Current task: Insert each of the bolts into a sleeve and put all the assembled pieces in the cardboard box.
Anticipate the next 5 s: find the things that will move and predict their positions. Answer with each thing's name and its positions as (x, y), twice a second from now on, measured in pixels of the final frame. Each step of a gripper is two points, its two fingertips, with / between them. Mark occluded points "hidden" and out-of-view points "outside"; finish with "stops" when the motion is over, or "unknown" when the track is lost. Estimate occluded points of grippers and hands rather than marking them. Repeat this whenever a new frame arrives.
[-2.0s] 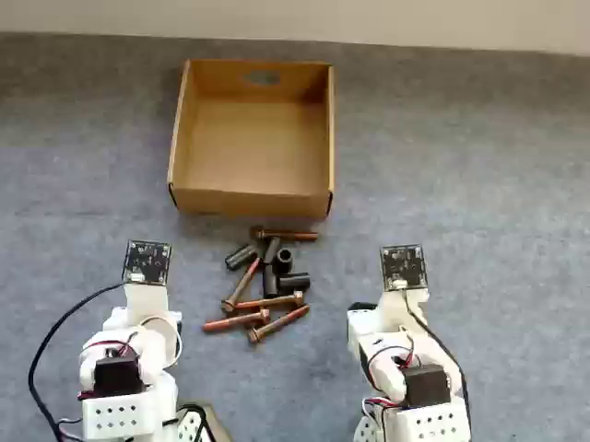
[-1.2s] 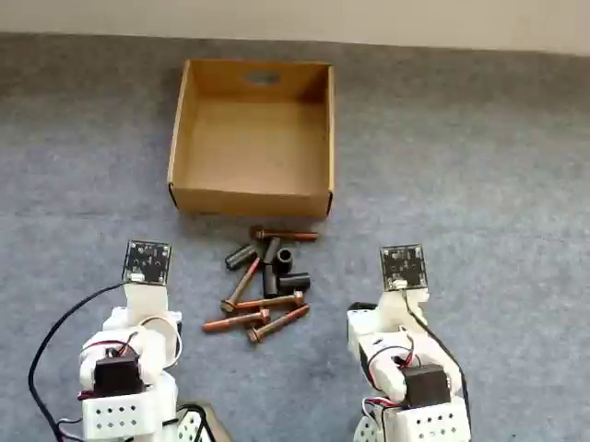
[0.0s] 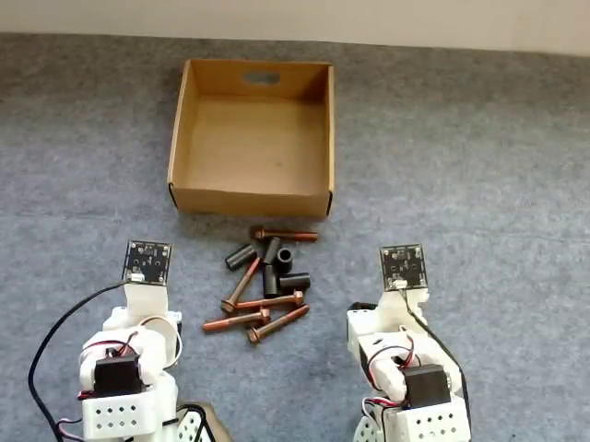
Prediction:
black sleeve: (284, 261) (284, 261) (284, 261) (284, 261) (284, 261) hidden hidden hidden hidden (308, 274) hidden
right gripper: (358, 305)/(369, 305) (356, 303)/(367, 303) (339, 295)/(352, 293) (312, 284)/(330, 278) (286, 272)/(307, 264) (278, 269)/(301, 260) (276, 269)/(298, 259) (283, 272)/(304, 262) (293, 275)/(312, 266) (300, 278)/(317, 268) (296, 278)/(313, 265)

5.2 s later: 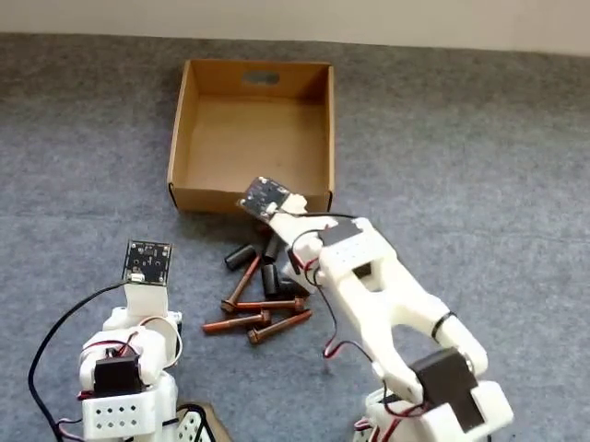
left gripper: (147, 318)/(159, 318) (147, 318)/(159, 318) (147, 318)/(159, 318) (147, 318)/(159, 318) (147, 318)/(159, 318) (147, 318)/(159, 318) (147, 318)/(159, 318) (147, 318)/(159, 318) (147, 318)/(159, 318) (146, 305)/(157, 305) (143, 274)/(154, 274)
right gripper: (295, 278)/(311, 264) (307, 275)/(321, 261) (307, 279)/(321, 265) (301, 280)/(315, 266) (330, 266)/(346, 255) (356, 275)/(374, 266) (362, 304)/(382, 296) (363, 303)/(382, 295) (361, 294)/(382, 288) (357, 279)/(379, 277) (357, 276)/(380, 275)

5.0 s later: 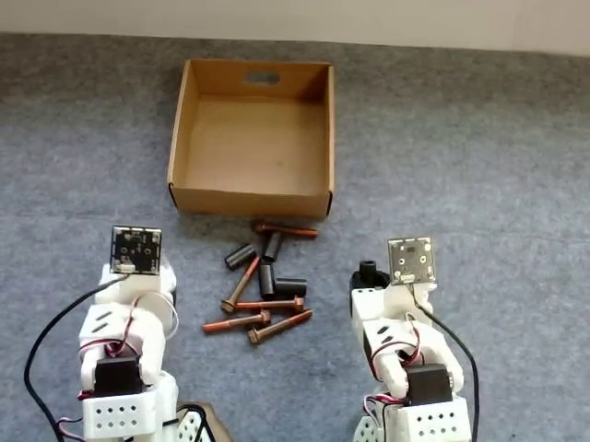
left gripper: (143, 274)/(154, 274) (158, 282)/(168, 284) (174, 289)/(183, 294) (189, 296)/(197, 304) (211, 311)/(218, 325) (205, 311)/(214, 331) (204, 308)/(215, 330) (201, 303)/(214, 324) (215, 309)/(227, 330) (226, 315)/(234, 331) (228, 309)/(235, 320)

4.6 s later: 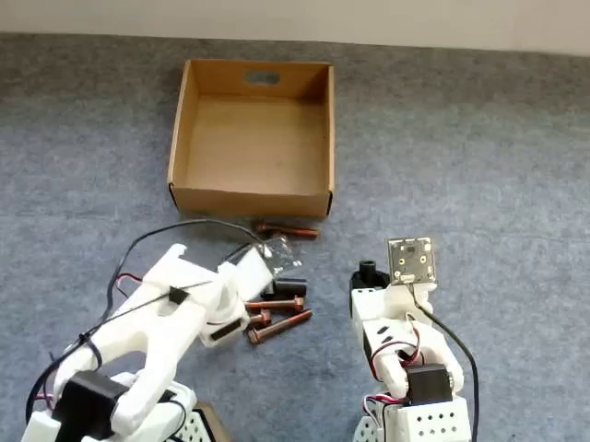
copper bolt: (238, 322) (229, 313) (206, 312) (184, 311) (177, 311) (172, 311) (171, 302) (168, 291) (166, 299) (171, 304) (178, 309)
left gripper: (229, 316)/(236, 331) (228, 308)/(234, 318) (206, 303)/(215, 312) (185, 298)/(196, 306) (178, 298)/(189, 305) (173, 296)/(184, 303) (170, 289)/(183, 295) (166, 279)/(179, 283) (163, 285)/(179, 290) (169, 290)/(184, 294) (177, 292)/(190, 298)

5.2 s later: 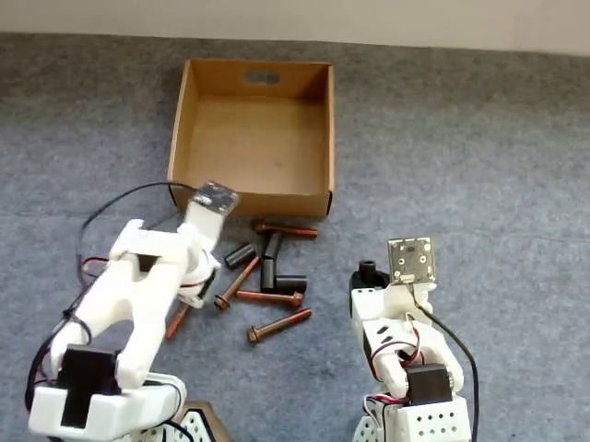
black sleeve: (368, 274) (362, 265) (334, 226) (311, 206) stops
copper bolt: (184, 310) (178, 280) (192, 202) (216, 169) (236, 171) (256, 172) (277, 173) (289, 165) (299, 161) (298, 172) (299, 174)
left gripper: (187, 294)/(198, 299) (178, 261)/(191, 267) (187, 185)/(204, 188) (206, 154)/(230, 151) (226, 155)/(252, 152) (246, 156)/(273, 153) (266, 157)/(294, 155) (280, 148)/(308, 146) (290, 144)/(318, 141) (287, 153)/(316, 152) (288, 155)/(318, 154)
right gripper: (357, 276)/(380, 275) (351, 267)/(374, 265) (322, 227)/(345, 220) (298, 207)/(324, 198) stops

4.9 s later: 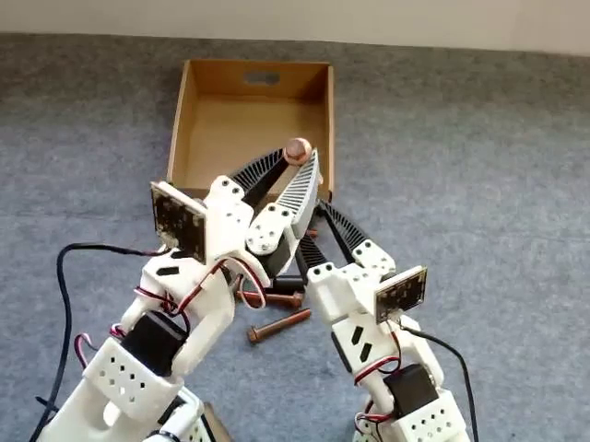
copper bolt: (297, 171) (309, 185) (312, 193) (296, 177) (289, 168) (297, 184) (296, 188) (301, 185) (317, 185) (328, 186) (331, 191)
left gripper: (285, 152)/(315, 150) (300, 166)/(330, 169) (304, 174)/(333, 180) (284, 159)/(314, 162) (276, 149)/(306, 150) (284, 167)/(313, 169) (282, 170)/(312, 172) (287, 167)/(316, 169) (304, 167)/(331, 171) (313, 166)/(341, 175) (291, 172)/(323, 183)
right gripper: (296, 211)/(321, 202) (296, 211)/(321, 202) (295, 211)/(320, 203) (295, 211)/(320, 202) (296, 211)/(321, 202) (294, 212)/(319, 203) (293, 212)/(317, 203) (296, 210)/(321, 201) (309, 200)/(334, 194) (318, 194)/(343, 190) (320, 194)/(345, 191)

